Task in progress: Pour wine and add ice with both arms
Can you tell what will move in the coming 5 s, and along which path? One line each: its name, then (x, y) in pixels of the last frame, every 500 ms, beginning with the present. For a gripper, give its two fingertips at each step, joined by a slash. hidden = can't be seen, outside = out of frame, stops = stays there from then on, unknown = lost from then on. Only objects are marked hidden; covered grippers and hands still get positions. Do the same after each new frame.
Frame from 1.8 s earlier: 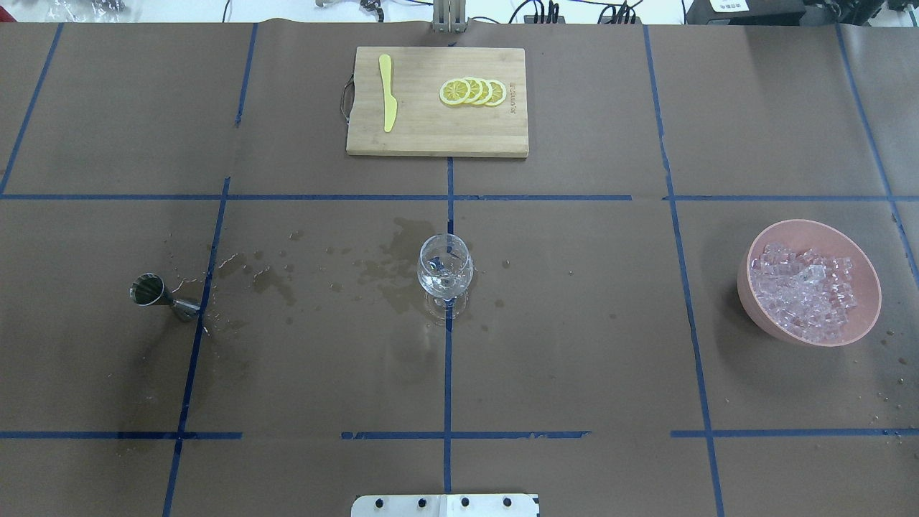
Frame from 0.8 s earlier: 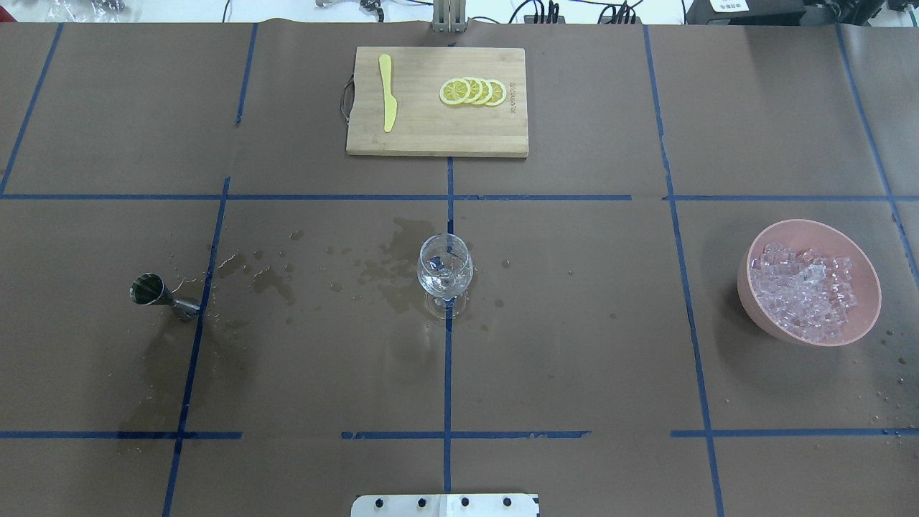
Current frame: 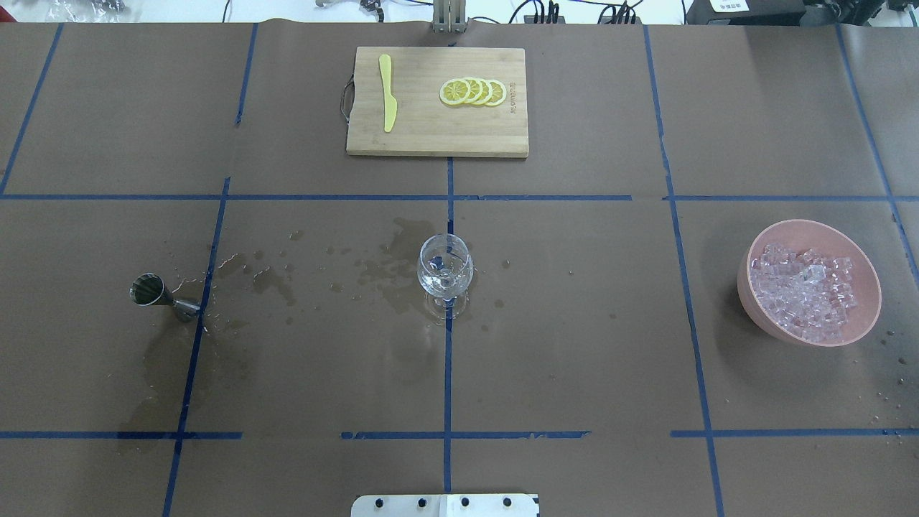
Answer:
robot's left gripper: outside outside outside/(32, 263) (27, 326)/(89, 311) (62, 367)/(127, 352) (86, 361)/(152, 350) (98, 350)/(161, 342) (124, 345)/(184, 337) (127, 340)/(186, 334) (135, 332)/(193, 326) (123, 315)/(182, 308)

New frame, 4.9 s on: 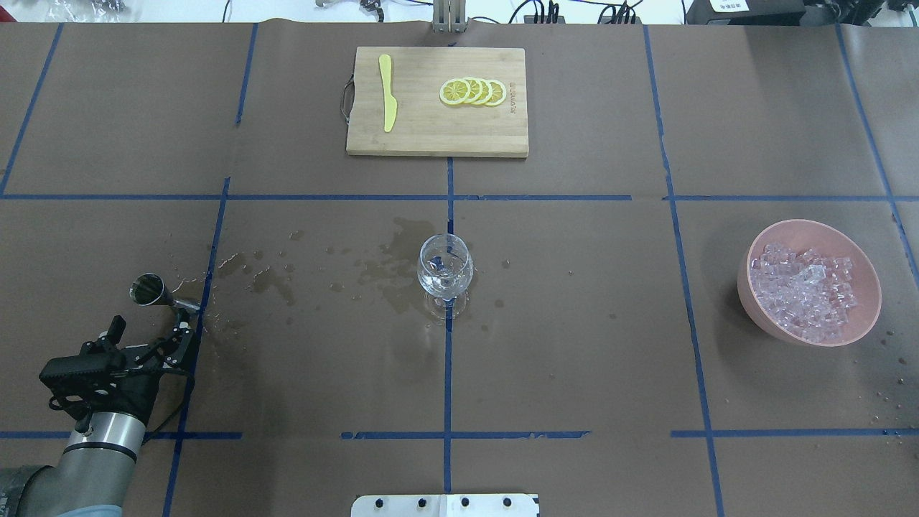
robot's left gripper: (125, 317)/(184, 310) (133, 312)/(191, 305) (140, 304)/(197, 296) (148, 297)/(204, 288) (150, 293)/(205, 284) (148, 286)/(199, 277) (147, 286)/(196, 277) (150, 285)/(195, 277) (150, 285)/(192, 278) (155, 283)/(188, 277) (157, 284)/(187, 279)

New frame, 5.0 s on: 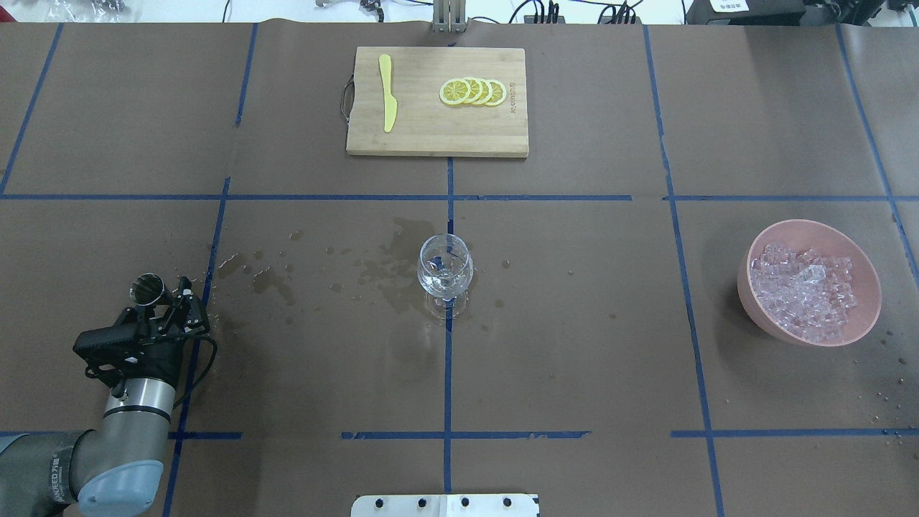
steel jigger: (165, 299) (164, 297) (162, 293) (161, 282) (160, 266) (159, 251) (170, 245) (193, 240) (229, 235) (271, 228) (301, 228)
robot's left gripper: (158, 284)/(187, 279) (167, 282)/(179, 280) (166, 278)/(178, 276) (162, 269)/(175, 267) (172, 250)/(185, 248) (172, 235)/(186, 234) (179, 229)/(193, 229) (209, 224)/(223, 225) (241, 217)/(256, 219) (283, 209)/(298, 212) (311, 208)/(326, 212)
robot's right gripper: outside outside outside outside outside (885, 174)/outside (865, 208)/outside (845, 242)/(903, 245) (833, 257)/(892, 258) (824, 262)/(882, 263) (815, 265)/(874, 264)

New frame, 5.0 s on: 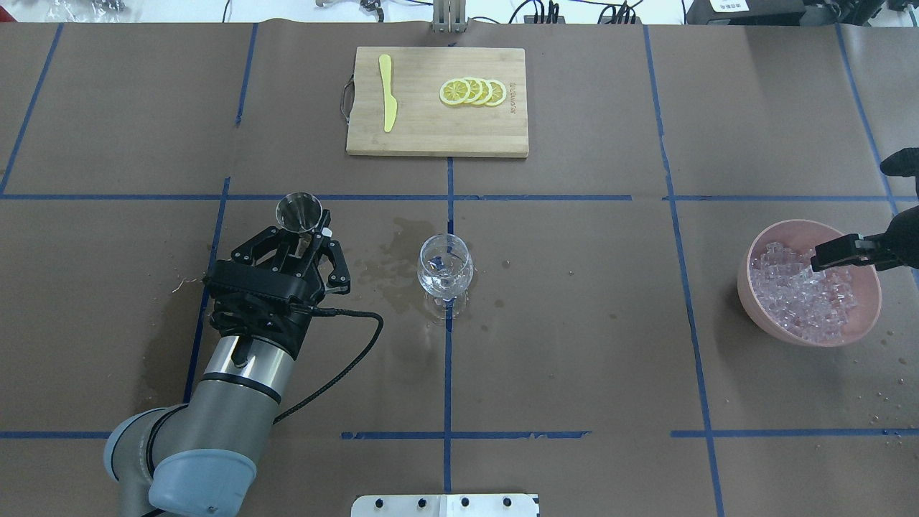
steel jigger: (304, 228) (342, 239) (371, 257) (379, 253) (386, 247) (384, 232) stops
robot's left gripper: (313, 208)/(329, 211) (350, 217)/(366, 222) (375, 233)/(390, 239) (387, 237)/(401, 243) (387, 223)/(401, 230) (382, 203)/(395, 211) (381, 200)/(392, 209) (378, 197)/(387, 206) stops

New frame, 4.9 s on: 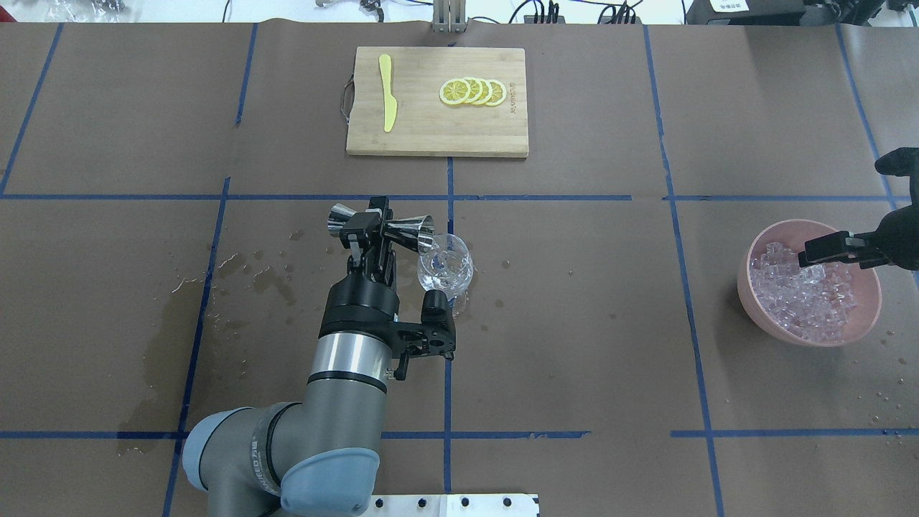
steel jigger: (382, 227) (383, 224) (384, 222) (384, 221) (383, 216) (375, 206) (351, 197) (315, 196) (288, 198) (272, 199) (265, 199)
robot's left gripper: (381, 197)/(385, 207) (384, 192)/(386, 203) (383, 189)/(385, 199) (381, 188)/(388, 199) (376, 185)/(387, 194) (369, 179)/(382, 188) (348, 172)/(362, 180) (315, 174)/(330, 181) (288, 176)/(303, 183) (275, 177)/(290, 184) (269, 175)/(284, 182)
robot's right gripper: (802, 260)/(858, 262) (801, 260)/(858, 261) (801, 260)/(858, 261) (801, 260)/(857, 261) (801, 259)/(857, 260) (801, 257)/(856, 256) (793, 265)/(848, 263) (792, 270)/(842, 268) (794, 270)/(833, 268) (796, 272)/(831, 270) (797, 275)/(827, 274)

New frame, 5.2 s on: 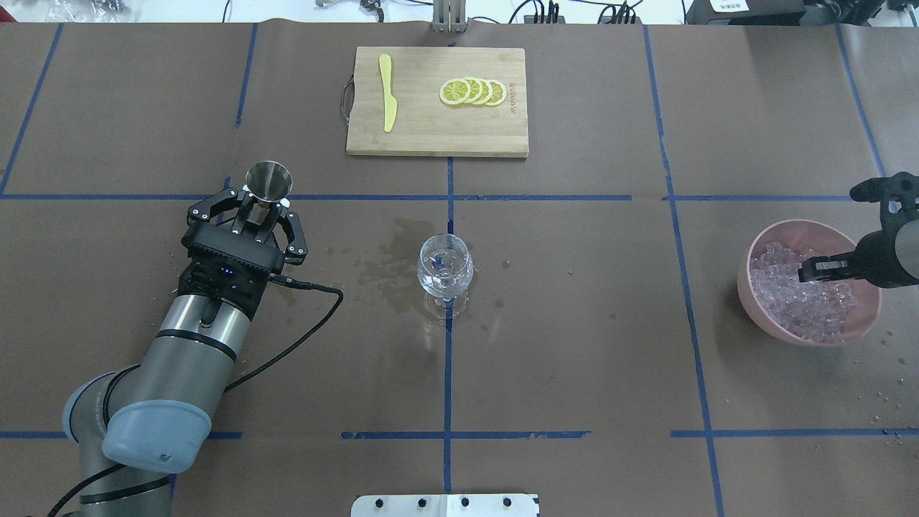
steel jigger: (264, 198) (259, 198) (253, 202) (212, 213) (171, 226) (156, 238) (151, 253) (156, 274) (163, 289) (159, 296) (157, 297)
clear ice cube: hidden hidden hidden hidden hidden hidden (793, 181) (756, 158) (731, 164) (720, 167) (717, 169)
robot's left gripper: (268, 175)/(283, 181) (264, 176)/(279, 182) (258, 184)/(274, 189) (223, 197)/(238, 201) (175, 211)/(190, 213) (166, 226)/(179, 226) (159, 240)/(172, 239) (166, 261)/(179, 261) (173, 277)/(185, 277) (169, 283)/(181, 283) (165, 284)/(177, 284)
robot's right gripper: (798, 275)/(825, 274) (800, 273)/(813, 273) (806, 258)/(819, 257) (823, 235)/(836, 235) (821, 226)/(834, 226) (809, 217)/(821, 218) (787, 179)/(799, 182) (746, 151)/(759, 156) (718, 156)/(731, 162) (706, 159)/(719, 165) (702, 161)/(716, 166)

